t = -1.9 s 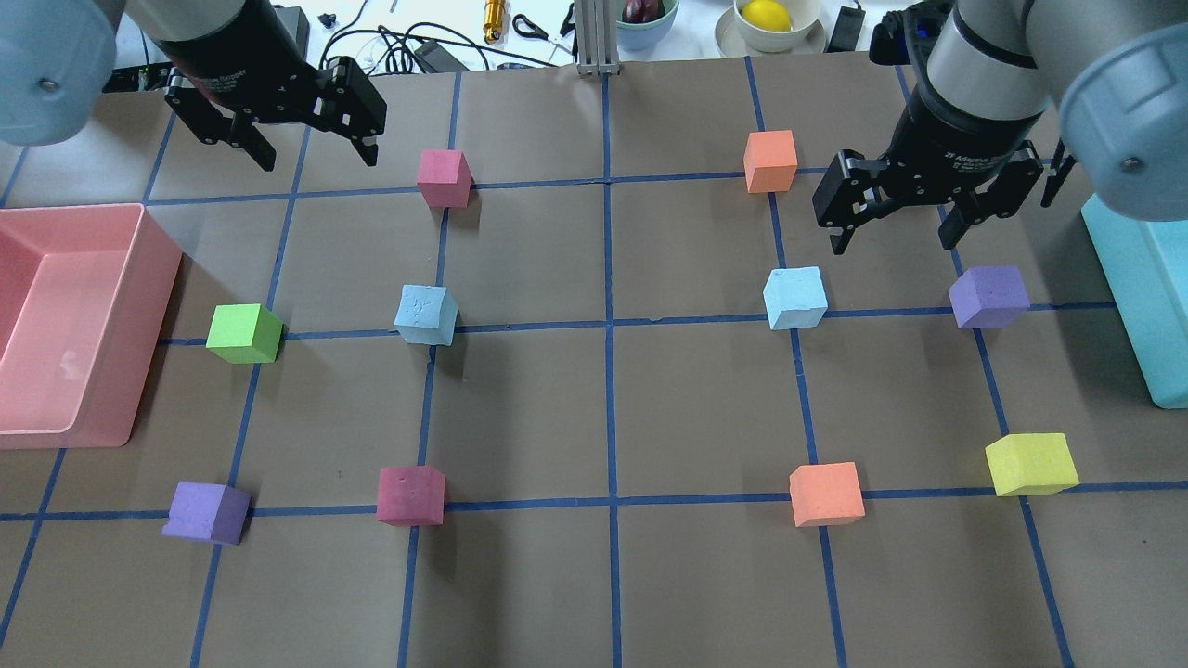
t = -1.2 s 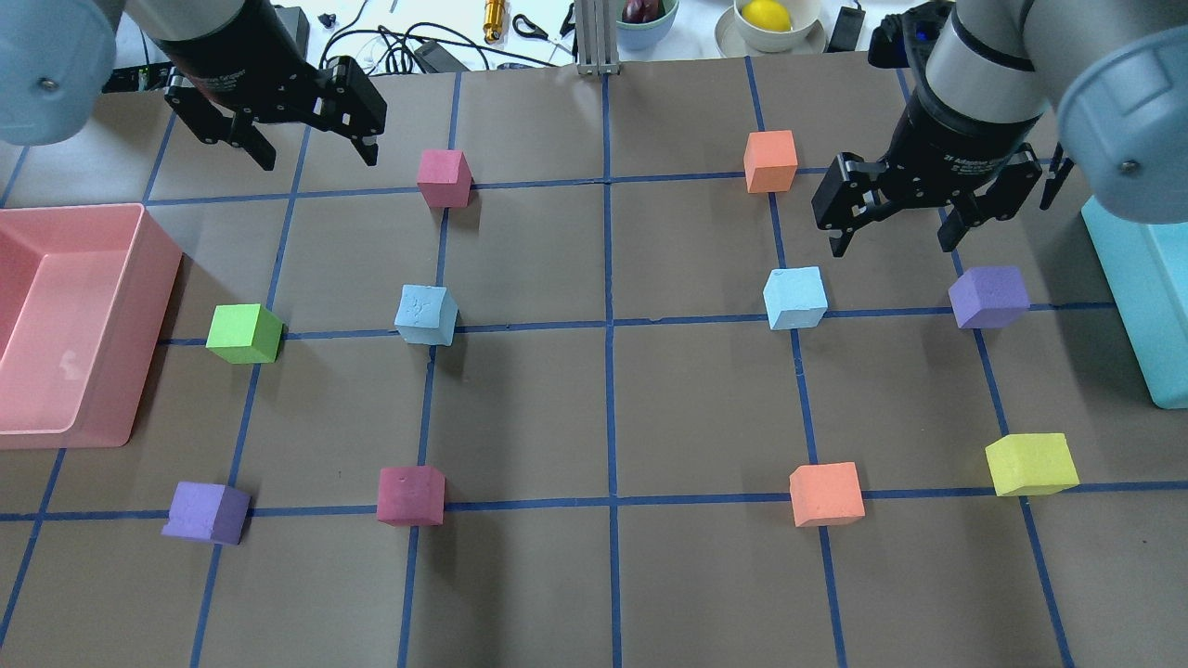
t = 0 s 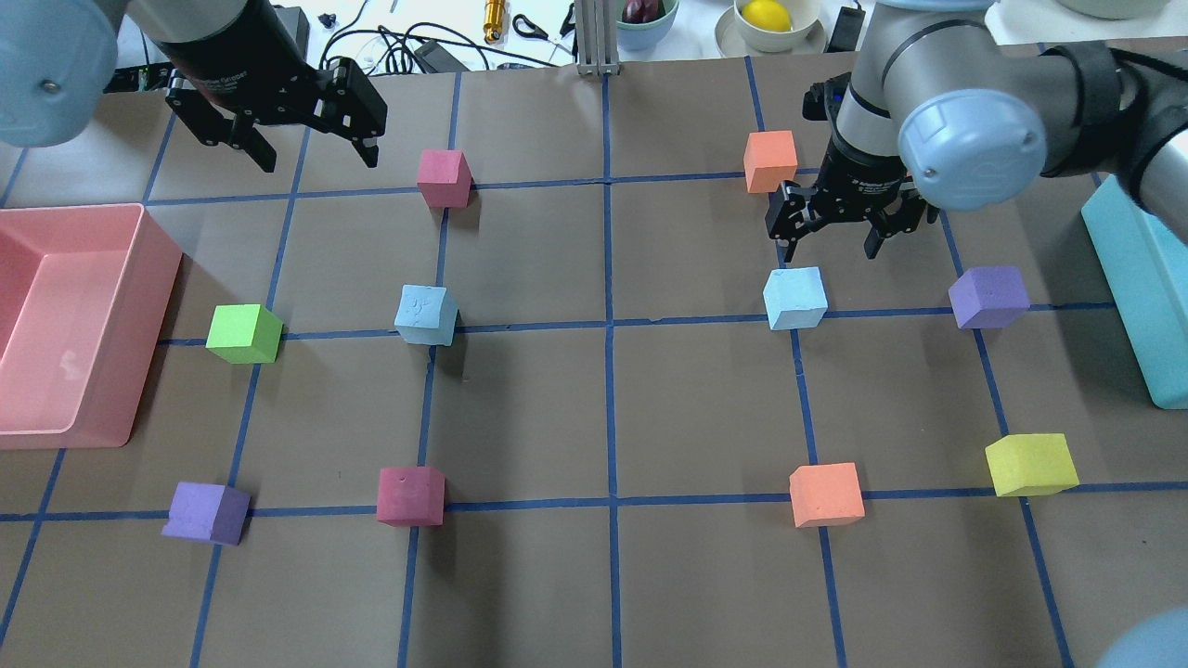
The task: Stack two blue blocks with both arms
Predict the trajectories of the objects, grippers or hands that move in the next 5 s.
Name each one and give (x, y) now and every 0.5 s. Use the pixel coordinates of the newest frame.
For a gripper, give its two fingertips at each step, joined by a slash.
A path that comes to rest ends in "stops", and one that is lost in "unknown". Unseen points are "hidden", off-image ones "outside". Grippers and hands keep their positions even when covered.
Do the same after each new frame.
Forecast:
light blue block: (794, 297) (794, 297) (794, 297) (802, 301) (807, 304) (807, 304) (807, 304) (807, 304) (807, 304) (811, 298) (790, 249)
robot's right gripper: (790, 255)/(866, 253) (774, 253)/(843, 249) (766, 297)/(832, 294) (763, 280)/(821, 273) (788, 273)/(792, 272) (790, 235)/(800, 233) (779, 254)/(841, 257) (786, 280)/(854, 289) (782, 295)/(846, 305) (793, 293)/(833, 300) (778, 240)/(819, 244)

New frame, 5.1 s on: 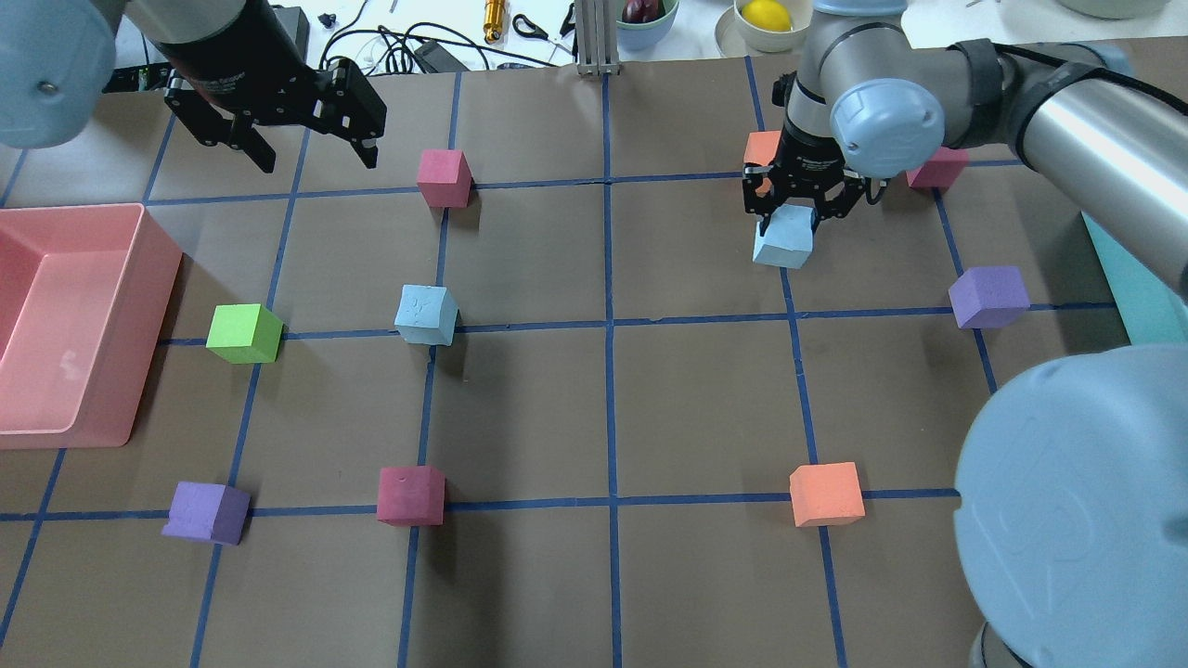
light blue block: (783, 236) (681, 197) (619, 195) (607, 200) stops
light blue block: (427, 314) (427, 314) (427, 314) (427, 314) (427, 314) (427, 314) (427, 314) (426, 303) (431, 270) (482, 195) (554, 156)
robot's left gripper: (277, 166)/(371, 160) (272, 168)/(367, 162) (278, 180)/(366, 173) (312, 210)/(388, 202) (336, 234)/(407, 227) (361, 278)/(426, 272) (385, 314)/(448, 310) (396, 312)/(448, 313) (403, 269)/(439, 268) (464, 194)/(500, 186) (541, 148)/(572, 140)
robot's right gripper: (762, 229)/(803, 232) (665, 194)/(701, 192) (605, 193)/(639, 193) (594, 200)/(628, 200) (580, 187)/(637, 188) (595, 165)/(659, 165) (687, 146)/(757, 145) (769, 169)/(845, 166) (793, 241)/(876, 239) (802, 265)/(890, 265) (827, 267)/(925, 267)

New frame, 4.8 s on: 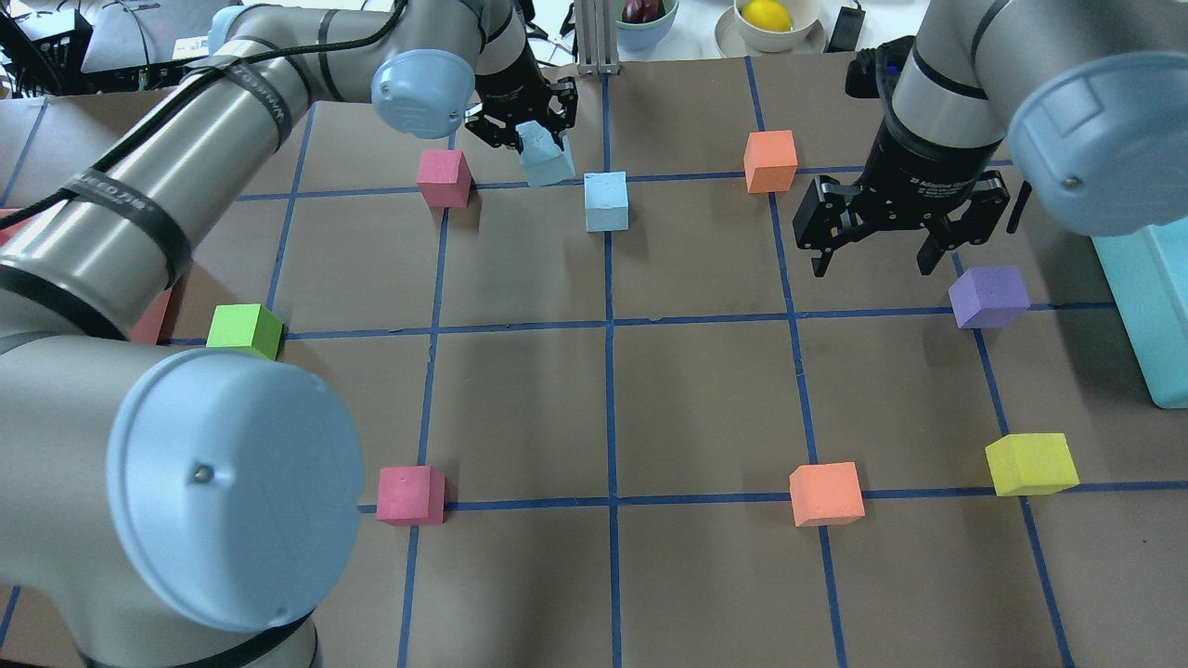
light blue block: (544, 154) (576, 159) (591, 166) (595, 172) (599, 172) stops
robot's left gripper: (524, 153)/(555, 144) (561, 153)/(592, 146) (571, 165)/(602, 158) (577, 171)/(608, 165) (581, 176)/(612, 170) (582, 171)/(613, 165) (582, 163)/(614, 157) (587, 169)/(618, 164) (575, 173)/(632, 163) (527, 129)/(596, 119) (363, 116)/(448, 111)
robot's right gripper: (820, 268)/(916, 267) (836, 249)/(938, 249) (811, 228)/(911, 234) (858, 222)/(958, 231) (868, 226)/(968, 235) (866, 230)/(965, 239) (892, 227)/(998, 232) (880, 233)/(986, 236) (872, 234)/(978, 235) stops

